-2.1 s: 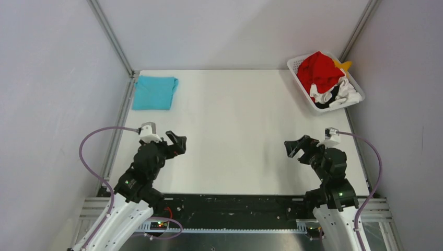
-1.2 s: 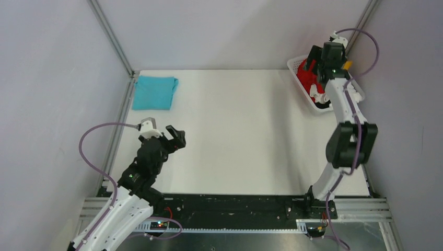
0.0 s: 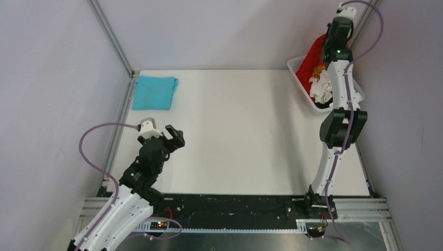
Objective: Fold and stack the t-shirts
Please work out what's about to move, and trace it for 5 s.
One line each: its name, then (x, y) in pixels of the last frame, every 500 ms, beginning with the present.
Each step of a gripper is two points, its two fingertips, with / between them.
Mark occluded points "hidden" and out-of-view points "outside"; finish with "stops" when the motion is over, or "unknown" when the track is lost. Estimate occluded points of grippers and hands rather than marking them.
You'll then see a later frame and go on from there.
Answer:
red t-shirt: (316, 63) (295, 27) (272, 55) (260, 91) (248, 126) (242, 141) (245, 137) (242, 132) (232, 135) (255, 138) (254, 141)
robot's left gripper: (162, 138)/(181, 131) (163, 137)/(181, 131) (170, 137)/(187, 133) (172, 142)/(189, 137) (180, 155)/(198, 149) (192, 151)/(205, 147) (204, 139)/(204, 139) (175, 109)/(175, 109) (133, 120)/(133, 120) (176, 118)/(189, 115) (170, 126)/(189, 120)
robot's right gripper: (336, 38)/(336, 38) outside (251, 65)/(251, 65) (266, 88)/(266, 88) (278, 122)/(297, 128) (284, 134)/(303, 141) (286, 133)/(286, 133) (300, 108)/(300, 108) (327, 113)/(327, 113) (296, 95)/(298, 95) (278, 103)/(296, 107)

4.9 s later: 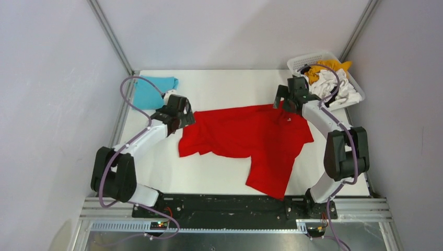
red t-shirt: (254, 141) (254, 141) (254, 141) (254, 141) (254, 141) (254, 141) (254, 140) (248, 131) (239, 118) (249, 151) (231, 157)
robot's left gripper: (171, 125)/(189, 120) (168, 151)/(185, 143) (178, 153)/(188, 149) (185, 148)/(185, 148) (181, 146)/(181, 146) (181, 147)/(181, 147) (180, 147)/(180, 147) (181, 129)/(181, 129) (148, 97)/(148, 97) (87, 105)/(87, 105) (123, 84)/(123, 84)
robot's right gripper: (278, 106)/(297, 110) (283, 117)/(302, 123) (283, 127)/(303, 134) (284, 127)/(303, 134) (266, 158)/(286, 158) (270, 193)/(284, 194) (275, 193)/(275, 193) (279, 139)/(279, 139) (330, 93)/(330, 93) (402, 86)/(402, 86) (337, 64)/(337, 64)

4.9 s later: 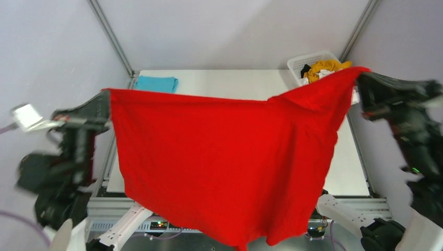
red t-shirt: (230, 155) (233, 168) (233, 165) (231, 155) (233, 149) (233, 149) (233, 149) (233, 148) (233, 148) (234, 145) (236, 135)
robot's left gripper: (108, 87)/(108, 87) (163, 117)/(163, 117) (166, 112)/(166, 112) (172, 95)/(172, 95) (166, 83)/(180, 74) (180, 103)/(197, 96) (185, 131)/(202, 126) (182, 134)/(199, 129) (179, 134)/(196, 129) (179, 136)/(197, 131) (182, 125)/(198, 119)
robot's right gripper: (355, 65)/(355, 65) (297, 107)/(297, 107) (293, 96)/(293, 96) (285, 88)/(285, 88) (267, 71)/(282, 76) (261, 88)/(275, 96) (252, 92)/(265, 101) (245, 68)/(256, 77) (251, 91)/(266, 98) (268, 135)/(286, 141) (272, 111)/(287, 119)

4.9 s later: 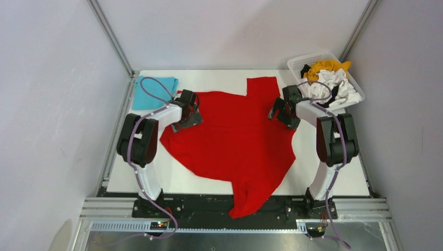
red t-shirt: (235, 138) (238, 129) (240, 123) (239, 125) (237, 128) (237, 130) (237, 131) (237, 131) (237, 130) (239, 128) (240, 126)
robot's left gripper: (180, 130)/(197, 124) (185, 120)/(201, 113) (189, 121)/(206, 115) (192, 136)/(210, 131) (171, 160)/(188, 150) (162, 169)/(179, 158) (163, 155)/(179, 143) (179, 120)/(194, 110) (184, 113)/(197, 103) (187, 102)/(199, 91) (177, 105)/(193, 95)
robot's right gripper: (271, 120)/(287, 128) (273, 99)/(289, 106) (260, 115)/(278, 119) (256, 140)/(273, 145) (258, 137)/(274, 145) (266, 139)/(283, 147) (266, 135)/(284, 142) (262, 109)/(278, 114) (271, 110)/(286, 118) (276, 110)/(291, 118) (255, 121)/(274, 123)

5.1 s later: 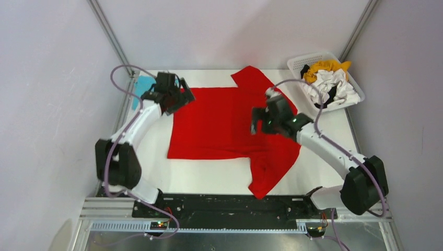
robot's left gripper: (178, 109)/(194, 100) (167, 160)/(184, 150) (166, 162)/(183, 151) (166, 161)/(182, 150) (162, 160)/(178, 149) (160, 160)/(174, 147) (157, 159)/(166, 148) (163, 149)/(164, 148) stops
robot's right gripper: (251, 129)/(270, 129) (236, 171)/(255, 166) (217, 169)/(234, 164) (216, 171)/(233, 164) (259, 153)/(278, 156) (271, 147)/(288, 153) (263, 145)/(281, 146) (261, 149)/(280, 148) (245, 182)/(260, 171) (244, 199)/(254, 189) (247, 191)/(247, 191)

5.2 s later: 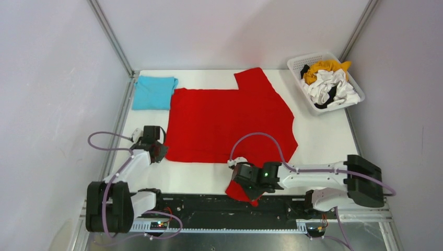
robot's left gripper: (163, 154)/(163, 154) (160, 164)/(160, 164) (162, 151)/(162, 151) (163, 141)/(163, 141) (161, 138)/(161, 138) (161, 135)/(161, 135) (162, 132)/(162, 132) (155, 126)/(166, 112) (168, 126)/(183, 114) (172, 136)/(187, 126) (168, 129)/(183, 119)
robot's right gripper: (250, 196)/(250, 196) (257, 209)/(257, 209) (260, 164)/(260, 164) (263, 134)/(263, 134) (265, 123)/(265, 123) (268, 117)/(268, 117) (271, 113)/(271, 113) (261, 103)/(278, 98) (257, 118)/(274, 117) (248, 118)/(265, 117) (255, 95)/(272, 96)

